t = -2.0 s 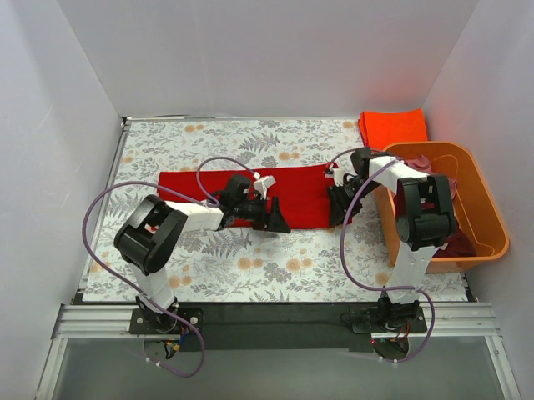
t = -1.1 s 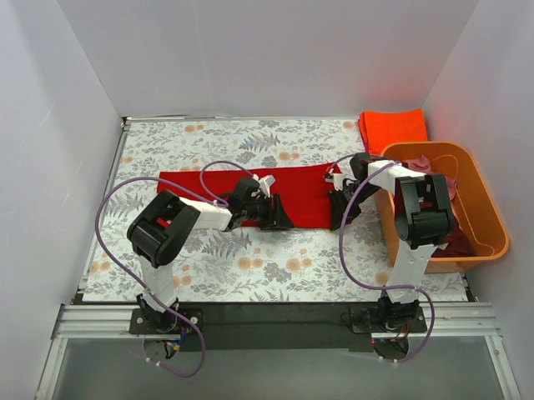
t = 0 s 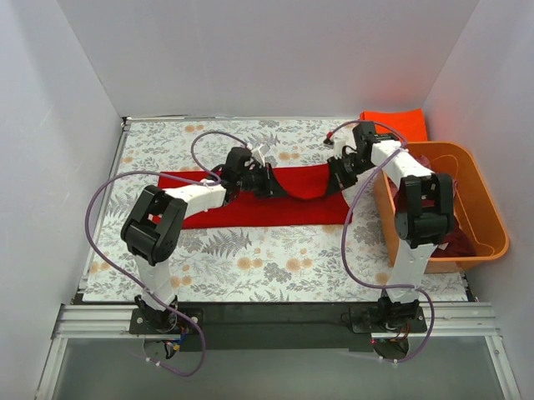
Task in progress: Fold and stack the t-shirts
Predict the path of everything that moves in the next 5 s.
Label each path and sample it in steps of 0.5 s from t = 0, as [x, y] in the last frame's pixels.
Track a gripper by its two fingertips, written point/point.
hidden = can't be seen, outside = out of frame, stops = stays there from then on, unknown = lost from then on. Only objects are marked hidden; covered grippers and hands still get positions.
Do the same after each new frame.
red t-shirt: [255, 197] [255, 197] [255, 197] [255, 197] [254, 196] [253, 195] [258, 187] [261, 188] [278, 231] [274, 228] [271, 225]
robot's left gripper: [287, 195]/[288, 194] [281, 193]/[282, 193] [272, 188]/[278, 186] [246, 175]/[254, 173] [212, 188]/[219, 186] [189, 187]/[196, 186] [198, 203]/[203, 207] [210, 218]/[212, 221] [279, 265]/[279, 269] [255, 200]/[258, 203] [218, 186]/[222, 187]
robot's right gripper: [326, 195]/[326, 195] [323, 187]/[323, 187] [318, 178]/[321, 177] [323, 175]/[327, 174] [311, 174]/[315, 173] [313, 180]/[317, 179] [313, 150]/[322, 144] [321, 136]/[331, 129] [336, 170]/[341, 167] [325, 179]/[325, 179] [301, 160]/[301, 160]

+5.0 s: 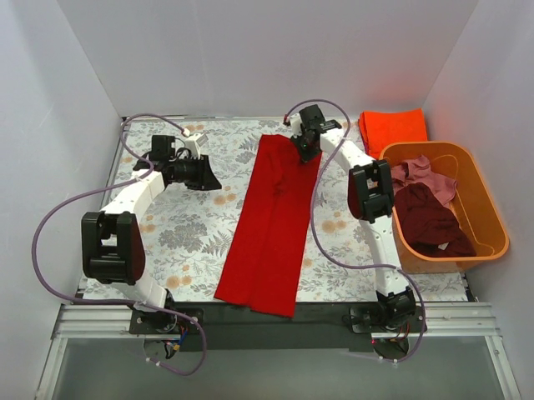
red t-shirt: [271, 225] [268, 219] [268, 219] [268, 217] [270, 204] [270, 196] stops
robot's left gripper: [219, 186]/[223, 186] [234, 179]/[238, 178] [251, 174]/[253, 173] [249, 171]/[251, 170] [250, 156]/[252, 156] [246, 151]/[255, 148] [231, 95]/[249, 104] [231, 217]/[237, 244] [243, 258]/[241, 279] [245, 257]/[243, 270] [245, 264]/[245, 266]
robot's right gripper: [303, 162]/[303, 162] [292, 148]/[294, 147] [290, 156]/[291, 156] [293, 172]/[293, 172] [290, 156]/[291, 156] [289, 151]/[297, 147] [291, 103]/[310, 83] [295, 222]/[294, 193] [296, 268]/[291, 250] [296, 273]/[292, 260] [291, 264]/[291, 264]

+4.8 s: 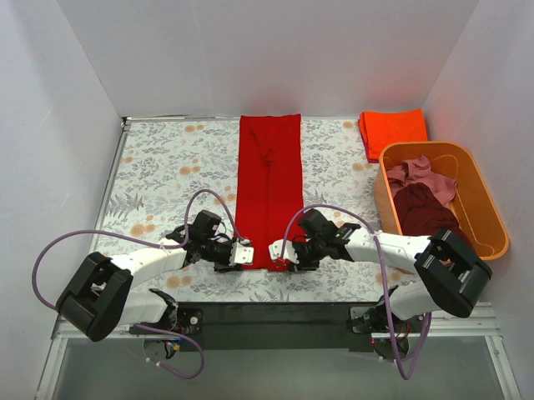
red t-shirt: [270, 194] [268, 194] [266, 189] [266, 180] [266, 177] [265, 173] stops
robot's left gripper: [245, 260]/[243, 270] [245, 275]/[244, 277] [242, 224]/[242, 226] [243, 189]/[243, 191] [242, 175]/[242, 177] [242, 168]/[242, 176] [230, 157]/[235, 172] [240, 209]/[241, 224] [239, 216]/[239, 224] stops
robot's right gripper: [294, 269]/[292, 262] [292, 276]/[292, 276] [291, 240]/[291, 240] [290, 190]/[290, 190] [285, 174]/[285, 174] [288, 177]/[287, 167] [290, 172]/[291, 164] [287, 221]/[286, 211] [290, 222]/[289, 213] [292, 222]/[292, 212] [294, 218]/[294, 218]

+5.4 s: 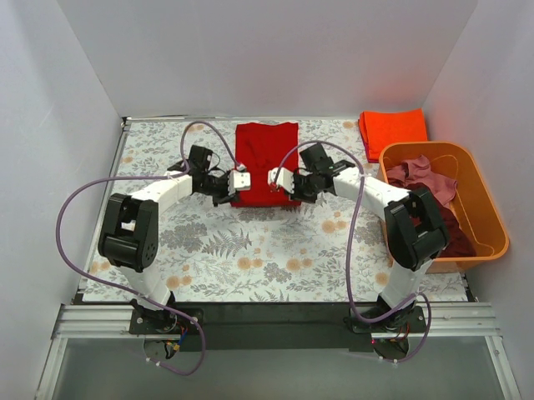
red t-shirt: [266, 166] [267, 165] [266, 207] [265, 218] [264, 215] [264, 212] [264, 208] [264, 205] [264, 201] stops
robot's left gripper: [240, 199]/[240, 201] [240, 200]/[240, 201] [231, 246]/[231, 248] [231, 220]/[231, 223] [233, 200]/[233, 201] [235, 185]/[235, 187] [236, 180]/[236, 182] [238, 175]/[238, 176] [238, 173]/[238, 174] [232, 171]/[233, 176] [226, 170]/[233, 171]
robot's right gripper: [296, 199]/[296, 199] [301, 196]/[301, 196] [305, 239]/[305, 239] [303, 225]/[303, 225] [302, 204]/[302, 204] [300, 186]/[300, 186] [299, 183]/[299, 183] [299, 178]/[299, 178] [297, 176]/[297, 176] [296, 174]/[296, 166] [298, 165]/[306, 155]

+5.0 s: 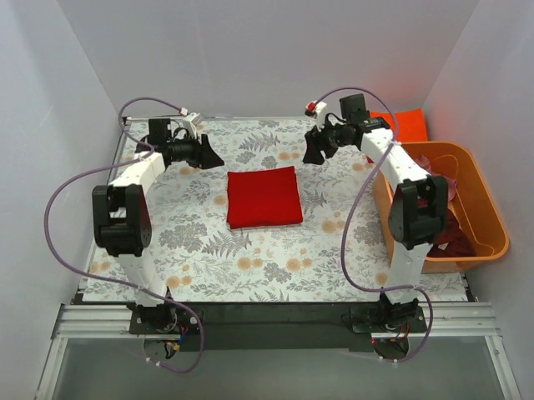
red t-shirt: [264, 198] [264, 199] [264, 199] [264, 199] [264, 198] [262, 195] [259, 193] [269, 184] [287, 168] [306, 152] [325, 138]
robot's left gripper: [219, 161]/[226, 163] [257, 214]/[263, 208] [245, 217]/[249, 209] [275, 197]/[283, 210] [292, 215]/[294, 228] [290, 213]/[291, 215] [290, 200]/[291, 202] [291, 200]/[291, 202] [280, 189]/[290, 207] [270, 203]/[283, 221] [265, 216]/[279, 233]
robot's right gripper: [302, 161]/[310, 151] [273, 211]/[278, 211] [289, 213]/[293, 214] [315, 177]/[327, 176] [319, 178]/[335, 180] [307, 185]/[324, 191] [287, 186]/[301, 197] [278, 185]/[284, 191] [285, 163]/[285, 163] [317, 138]/[317, 138] [345, 115]/[345, 115]

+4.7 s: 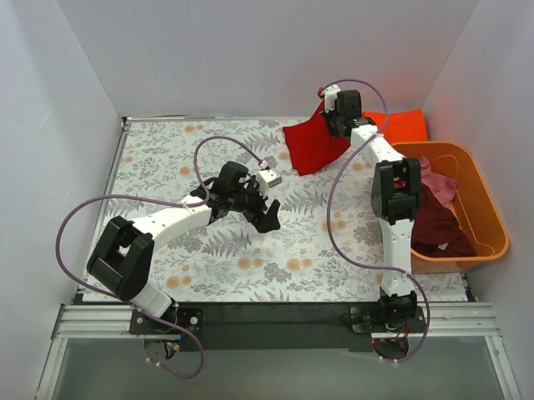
red t-shirt: [316, 143] [333, 133] [342, 129] [352, 123] [362, 113] [366, 110] [376, 115] [385, 121] [391, 126] stops
robot's left gripper: [267, 209]/[281, 227] [265, 217]/[278, 234] [265, 217]/[278, 234] [264, 218]/[278, 236] [264, 219]/[277, 237] [263, 221]/[277, 238] [264, 222]/[277, 239] [265, 221]/[279, 238] [267, 220]/[280, 237] [264, 211]/[279, 224] [187, 152]/[205, 147]
robot's right gripper: [331, 127]/[331, 127] [346, 115]/[346, 115] [358, 112]/[358, 112] [364, 104]/[364, 104] [371, 99]/[371, 99] [378, 93]/[378, 93] [392, 98]/[392, 98] [400, 108]/[400, 108] [405, 115]/[424, 108] [412, 98]/[440, 87] [343, 124]/[367, 108]

